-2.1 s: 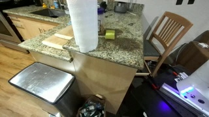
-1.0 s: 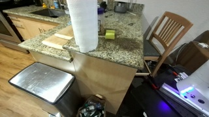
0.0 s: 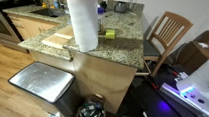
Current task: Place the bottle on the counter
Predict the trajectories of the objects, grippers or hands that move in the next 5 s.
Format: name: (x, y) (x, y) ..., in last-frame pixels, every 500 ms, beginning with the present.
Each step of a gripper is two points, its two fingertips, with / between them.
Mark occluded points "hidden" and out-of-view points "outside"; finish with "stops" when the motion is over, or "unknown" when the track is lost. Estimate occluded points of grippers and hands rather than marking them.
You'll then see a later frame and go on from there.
small white bottle with orange label: hidden hidden hidden hidden hidden hidden hidden hidden hidden (125, 10) (128, 14)
gripper: outside outside outside outside outside outside outside outside outside (126, 9)/(121, 9) (131, 14)/(125, 14)

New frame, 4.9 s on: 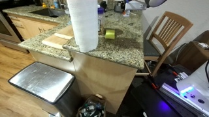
small white bottle with orange label: (127, 12) (131, 19) (131, 19) (131, 18) (131, 18) hidden hidden hidden hidden hidden hidden
gripper: (128, 12)/(123, 12) (134, 19)/(129, 19) (134, 18)/(129, 18) (134, 17)/(129, 16) (134, 17)/(129, 16) (134, 16)/(129, 15) (133, 12)/(128, 10) (133, 12)/(128, 11) (134, 15)/(129, 14) outside outside

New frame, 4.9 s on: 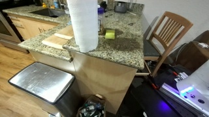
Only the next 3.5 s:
gripper: outside (129, 5)/(125, 3) (127, 15)/(123, 13) (130, 22)/(125, 20) (130, 22)/(125, 20) (130, 22)/(126, 21) (133, 23)/(124, 21) (134, 17)/(125, 15)

